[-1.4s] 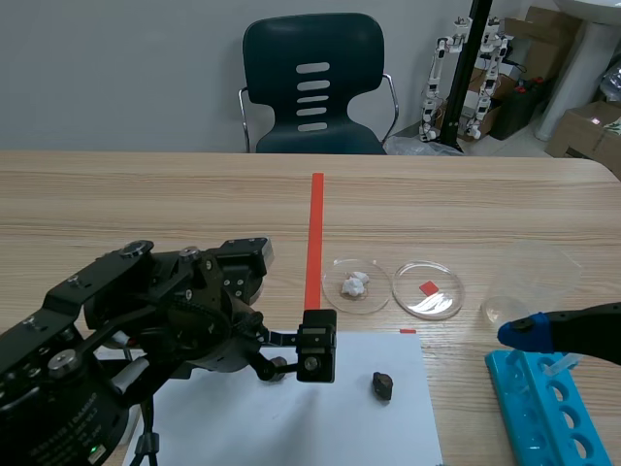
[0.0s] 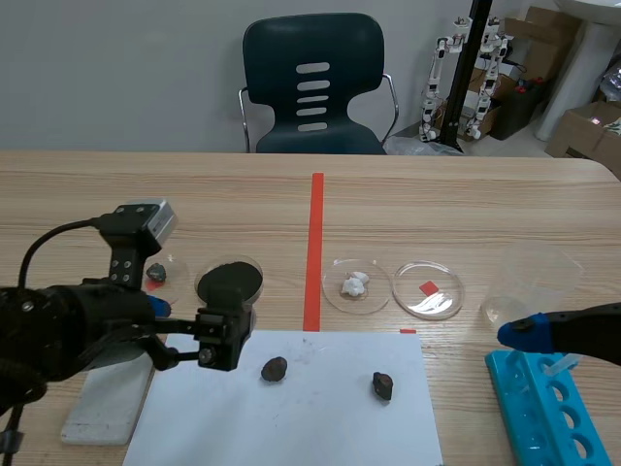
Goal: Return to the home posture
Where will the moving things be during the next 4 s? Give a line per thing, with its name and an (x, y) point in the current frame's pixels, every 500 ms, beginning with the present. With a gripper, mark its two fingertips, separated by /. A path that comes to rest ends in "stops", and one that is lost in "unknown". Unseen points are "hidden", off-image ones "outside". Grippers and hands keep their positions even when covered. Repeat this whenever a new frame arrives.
left gripper: (170, 310)/(249, 313) (89, 297)/(184, 311) (30, 299)/(141, 332) (35, 314)/(147, 371) (37, 317)/(149, 379) stops

